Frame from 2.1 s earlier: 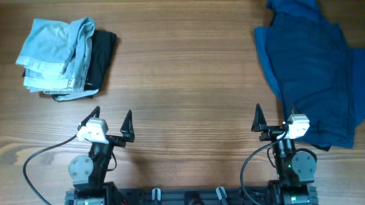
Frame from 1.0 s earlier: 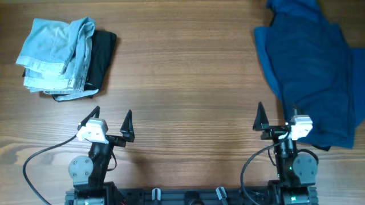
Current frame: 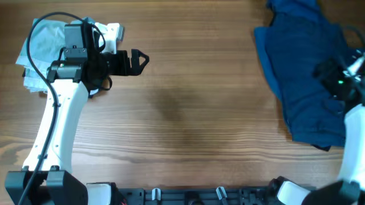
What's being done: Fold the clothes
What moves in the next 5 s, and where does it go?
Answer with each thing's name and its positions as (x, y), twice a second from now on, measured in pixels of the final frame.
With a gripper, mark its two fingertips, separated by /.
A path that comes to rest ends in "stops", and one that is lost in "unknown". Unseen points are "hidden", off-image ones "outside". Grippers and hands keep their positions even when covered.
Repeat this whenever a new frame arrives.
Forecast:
dark blue shorts: (312, 80) (312, 80) (311, 81) (307, 71) (301, 56) (220, 73) (208, 76) (208, 76) (209, 74) (204, 73) (188, 73)
robot's left gripper: (124, 57)/(148, 59) (135, 59)/(159, 63) (133, 64)/(158, 67) (133, 62)/(157, 65) (132, 60)/(157, 64) (94, 56)/(125, 58) (116, 95)/(140, 93) (120, 92)/(139, 93) (127, 98)/(139, 100) (134, 109)/(134, 109) (121, 111)/(121, 110)
robot's right gripper: (317, 66)/(338, 86) (329, 99)/(336, 121) (332, 108)/(339, 130) (321, 126)/(323, 132) (277, 53)/(277, 53) (172, 85)/(188, 84) (209, 138)/(231, 141) (212, 148)/(229, 152) (213, 145)/(223, 147) (218, 135)/(219, 135) (216, 144)/(219, 144)

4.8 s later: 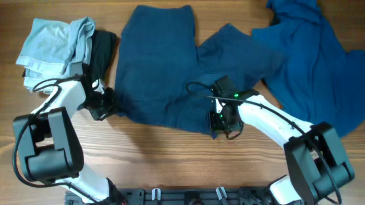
robot's left gripper: (120, 110)/(121, 110) (109, 113)/(122, 105) (148, 102)/(168, 104) (201, 126)/(218, 137) (203, 130)/(217, 139) (208, 136)/(224, 147) (214, 141)/(214, 141) (194, 133)/(194, 133) (191, 134)/(191, 134) (180, 129)/(180, 129) (162, 135)/(162, 135)
robot's right gripper: (215, 130)/(216, 130) (203, 129)/(229, 129) (261, 60)/(283, 70) (261, 63)/(281, 71) (261, 62)/(280, 70) (262, 63)/(281, 70) (266, 67)/(274, 70) (268, 66)/(279, 69) (269, 64)/(274, 66) (275, 80)/(275, 80) (279, 100)/(279, 100)

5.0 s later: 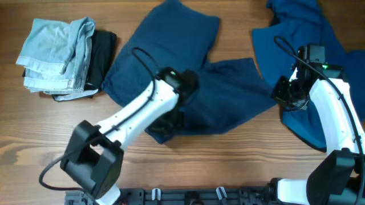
dark blue shorts: (181, 75) (178, 81) (174, 78) (171, 76) (167, 73) (168, 72) (168, 72) (168, 72) (168, 72) (172, 75) (179, 78)
robot's left gripper: (162, 135)/(162, 135) (149, 150)/(149, 150) (137, 142)/(137, 142) (111, 110)/(112, 110) (101, 100)/(102, 99) (85, 110)/(109, 94) (114, 87)/(143, 79) (128, 82)/(159, 81) stops
robot's right gripper: (279, 100)/(279, 100) (273, 99)/(273, 99) (251, 57)/(251, 57) (217, 26)/(217, 26) (202, 28)/(202, 28) (206, 30)/(231, 23) (211, 48)/(237, 41) (214, 52)/(239, 45) (217, 59)/(240, 54) (224, 59)/(228, 58) (236, 72)/(236, 72)

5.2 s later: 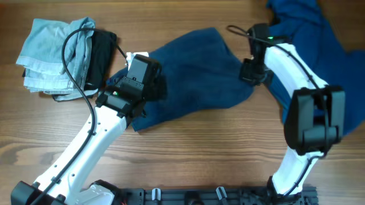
dark blue shorts: (181, 80) (182, 80) (182, 80) (182, 80) (182, 80) (182, 78) (182, 74) (182, 74) (182, 73) (200, 73) (211, 74)
robot's left gripper: (130, 83)/(160, 83) (125, 85)/(155, 82) (108, 91)/(133, 81) (113, 92)/(130, 88) (122, 91)/(122, 91) (116, 77)/(116, 77) (110, 82)/(121, 79) (110, 87)/(131, 81) (110, 84)/(132, 78) (111, 86)/(133, 79) (129, 81)/(146, 79)
robot's right gripper: (253, 83)/(253, 83) (231, 48)/(249, 49) (211, 34)/(228, 30) (206, 50)/(224, 44) (217, 50)/(218, 49) (217, 29)/(217, 29) (217, 41)/(241, 37) (239, 52)/(261, 48) (235, 63)/(245, 58) (263, 61)/(263, 62) (246, 59)/(265, 61)

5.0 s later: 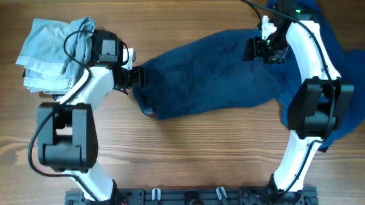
dark blue shorts: (212, 74) (208, 69) (205, 66) (205, 66) (204, 67) (190, 72) (166, 74) (175, 73) (202, 74) (204, 75) (206, 72)
robot's left gripper: (130, 81)/(147, 80) (139, 57)/(139, 57) (123, 62)/(147, 61) (126, 71)/(149, 71) (148, 72)/(159, 73) (130, 78)/(131, 78) (104, 74)/(104, 74) (139, 55)/(139, 55) (225, 56)/(225, 56) (217, 54)/(237, 65) (179, 21)/(210, 36)
robot's right gripper: (245, 59)/(264, 61) (245, 58)/(264, 59) (244, 56)/(263, 57) (242, 55)/(261, 56) (242, 55)/(260, 56) (231, 48)/(246, 50) (214, 61)/(214, 61) (212, 71)/(212, 71) (212, 72)/(212, 72) (248, 31)/(254, 34) (240, 48)/(248, 48)

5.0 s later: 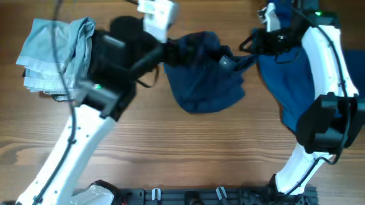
dark blue shorts: (206, 72) (207, 73) (207, 74) (208, 74) (209, 73) (212, 67) (212, 67) (199, 68) (191, 68) (192, 66) (193, 65)
robot's left gripper: (179, 21)/(210, 36) (132, 34)/(163, 38) (135, 39)/(164, 42) (138, 42)/(166, 44) (138, 42)/(166, 45) (138, 44)/(166, 47) (150, 58)/(176, 63) (154, 62)/(178, 69) (149, 61)/(173, 67) (149, 61)/(173, 67) (150, 73)/(173, 78)
robot's right gripper: (240, 48)/(248, 48) (207, 63)/(211, 61) (239, 78)/(244, 78) (225, 53)/(240, 60) (218, 32)/(218, 32) (231, 34)/(251, 43) (235, 56)/(257, 58) (231, 80)/(239, 80) (216, 77)/(220, 77) (217, 63)/(233, 65) (235, 60)/(253, 65)

